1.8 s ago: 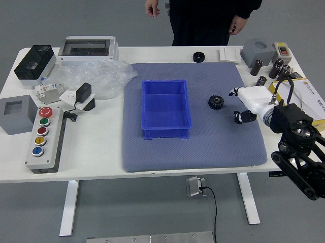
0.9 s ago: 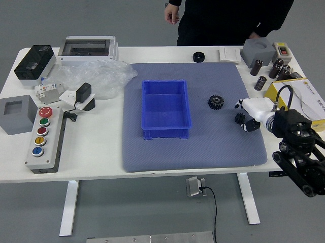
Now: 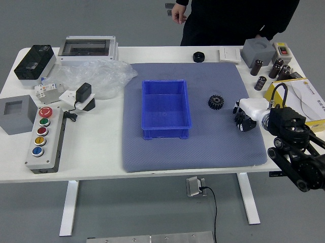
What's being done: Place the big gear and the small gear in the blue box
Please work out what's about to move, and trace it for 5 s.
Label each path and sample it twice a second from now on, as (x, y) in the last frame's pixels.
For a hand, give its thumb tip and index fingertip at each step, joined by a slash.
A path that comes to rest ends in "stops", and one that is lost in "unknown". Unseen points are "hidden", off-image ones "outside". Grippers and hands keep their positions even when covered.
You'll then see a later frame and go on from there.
small black gear: (240, 118) (240, 118) (240, 116) (241, 112) (226, 84) (185, 86) (168, 100) (162, 121) stops
white robot hand: (239, 125)/(234, 112) (238, 125)/(235, 114) (239, 123)/(236, 113) (240, 118)/(238, 109) (225, 92)/(222, 80) (184, 94)/(180, 81) (168, 108)/(163, 96) (162, 114)/(159, 91) (177, 100)/(176, 76) (218, 100)/(219, 79) (221, 103)/(221, 84)
human hand on the left: (180, 23)/(177, 23) (177, 27)/(175, 27) (177, 30)/(175, 29) (178, 31)/(175, 31) (179, 30)/(176, 30) (178, 29)/(175, 29) (177, 29)/(175, 29) (178, 27)/(175, 27) (178, 26)/(175, 25) (174, 21)/(170, 20) outside
human hand on the right: (255, 41)/(257, 45) (259, 41)/(263, 46) (259, 40)/(263, 45) (261, 39)/(265, 45) (261, 38)/(264, 44) (259, 40)/(263, 45) (259, 40)/(263, 45) (258, 41)/(262, 46) (258, 41)/(262, 46) (257, 39)/(262, 43) (257, 38)/(261, 42)

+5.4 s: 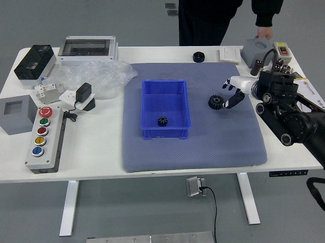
small black gear: (162, 121) (162, 121) (162, 121) (162, 121) (162, 121) (162, 121) (162, 121) (162, 121) (162, 121) (162, 121) (172, 124)
big black gear: (216, 102) (216, 102) (216, 102) (216, 102) (216, 102) (216, 103) (219, 100) (224, 87) (208, 71) (169, 84) (153, 108)
white robot hand: (223, 105)/(223, 88) (218, 106)/(218, 89) (215, 108)/(214, 92) (214, 108)/(214, 93) (214, 108)/(213, 93) (214, 108)/(214, 95) (216, 105)/(217, 93) (222, 93)/(224, 79) (208, 79)/(206, 62) (171, 94)/(166, 74) (155, 104)/(151, 78)

